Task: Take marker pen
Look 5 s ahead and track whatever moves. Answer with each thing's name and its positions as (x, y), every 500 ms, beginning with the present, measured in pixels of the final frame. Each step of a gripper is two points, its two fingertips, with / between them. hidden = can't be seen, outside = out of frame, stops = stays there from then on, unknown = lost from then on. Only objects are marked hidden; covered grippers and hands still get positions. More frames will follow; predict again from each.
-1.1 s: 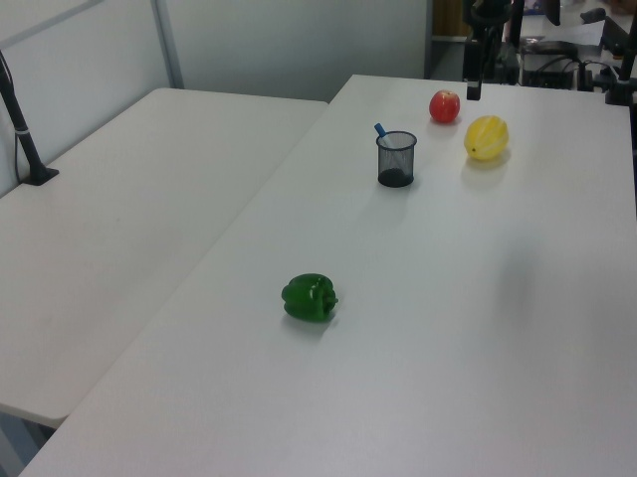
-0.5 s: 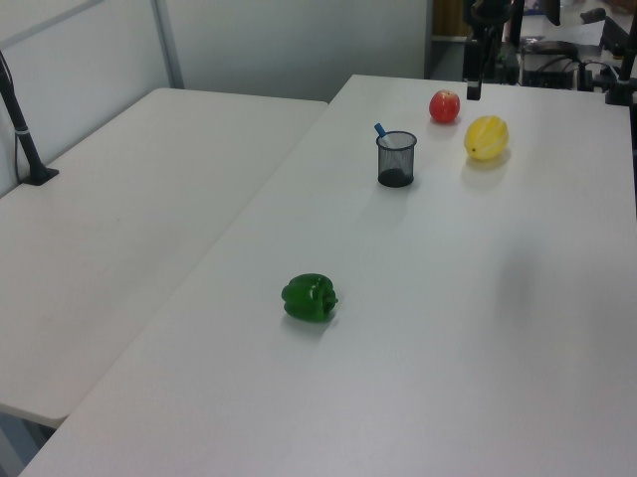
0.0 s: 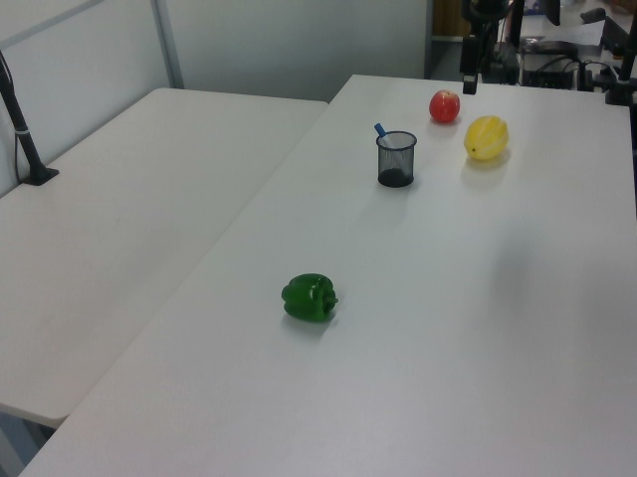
blue and white marker pen: (393, 151) (393, 151) (393, 151) (393, 151) (393, 151) (394, 150) (394, 148) (393, 134) (389, 94) (389, 102) (424, 132)
gripper: (482, 73)/(469, 92) (440, 73)/(424, 91) (411, 83)/(393, 101) (398, 104)/(381, 122) (386, 117)/(373, 132) (380, 125)/(376, 129) (380, 125)/(376, 129) (376, 107)/(372, 110) (375, 59)/(371, 63) (371, 69)/(367, 72) (393, 106)/(390, 110)

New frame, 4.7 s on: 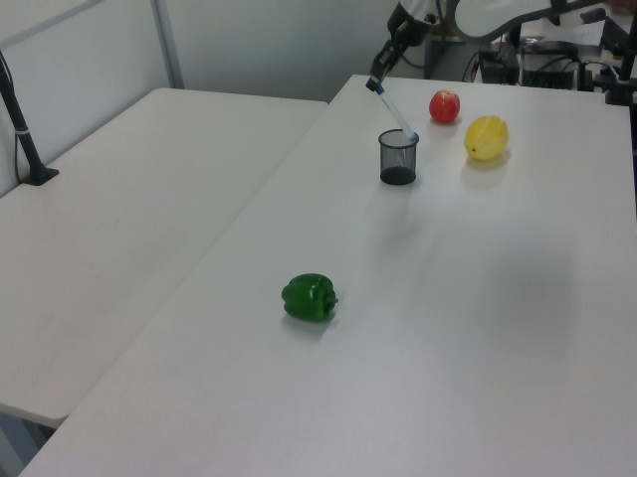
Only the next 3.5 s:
blue and white marker pen: (395, 112) (440, 144) (457, 169) (452, 209) (442, 237) (436, 250) stops
gripper: (374, 82)/(370, 86) (408, 124)/(406, 128) (424, 147)/(421, 150) (419, 195)/(417, 200) (418, 197)/(414, 204) (422, 184)/(410, 206) (421, 157)/(410, 179) (478, 81)/(466, 101)

